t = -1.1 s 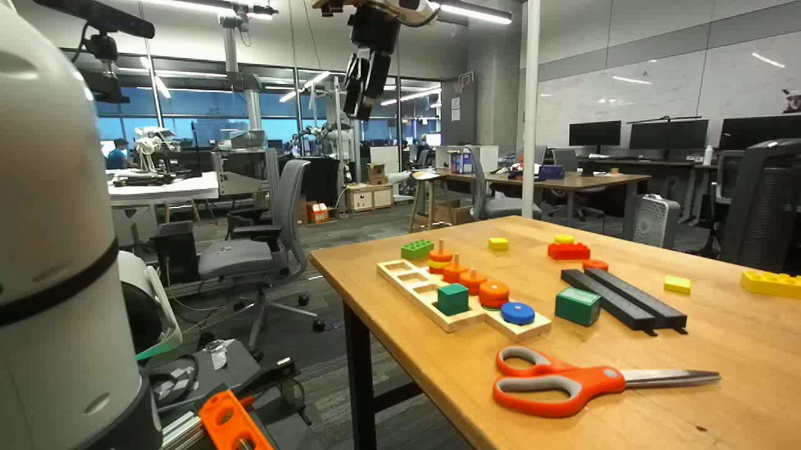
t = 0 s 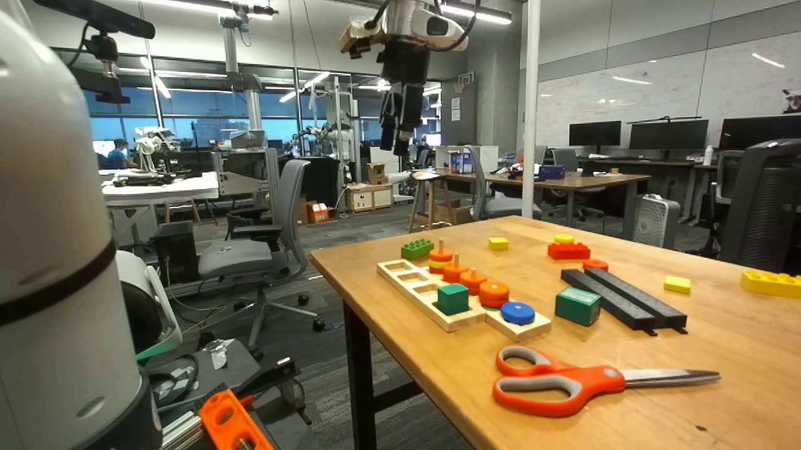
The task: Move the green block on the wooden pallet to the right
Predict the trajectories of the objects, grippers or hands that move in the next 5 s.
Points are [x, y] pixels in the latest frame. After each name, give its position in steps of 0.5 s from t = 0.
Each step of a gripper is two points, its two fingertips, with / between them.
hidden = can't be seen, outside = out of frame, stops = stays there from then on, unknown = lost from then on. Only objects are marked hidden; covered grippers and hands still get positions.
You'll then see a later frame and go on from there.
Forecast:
green pentagonal block: [453, 299] [453, 299] [453, 299] [453, 299] [453, 299] [453, 299] [453, 299] [453, 299] [451, 297] [450, 290] [449, 262]
gripper: [400, 155]/[386, 150] [434, 202]/[426, 188] [432, 226]/[425, 208] [419, 241]/[406, 220] [426, 264]/[412, 241] [446, 291]/[427, 261] [464, 310]/[439, 275] [468, 311]/[443, 278] [461, 309]/[450, 294] [460, 304]/[452, 293] [457, 269]/[449, 260]

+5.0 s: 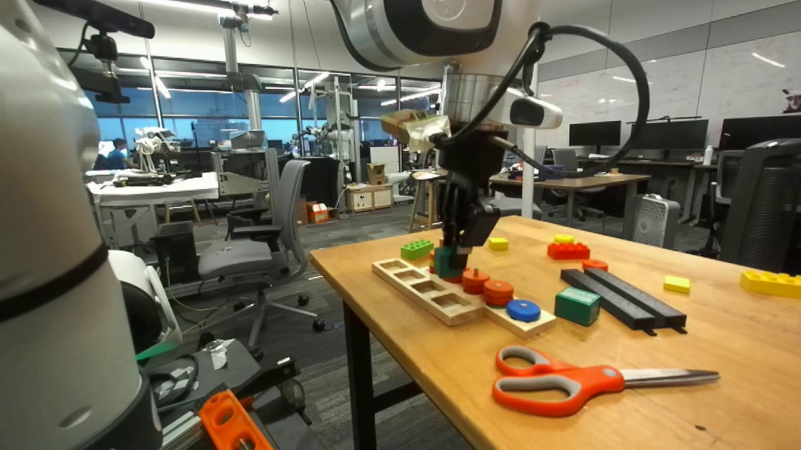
green pentagonal block: [449, 262] [481, 225] [541, 219] [598, 246] [617, 296] [632, 343] [640, 369] [636, 398] stops
gripper: [457, 269]/[449, 260] [489, 231]/[484, 222] [548, 228]/[549, 216] [608, 257]/[618, 240] [614, 309]/[635, 291] [617, 353]/[648, 342] [620, 378]/[656, 373] [617, 409]/[652, 406] [608, 404]/[693, 397] [580, 268]/[653, 241] [445, 120]/[487, 113]

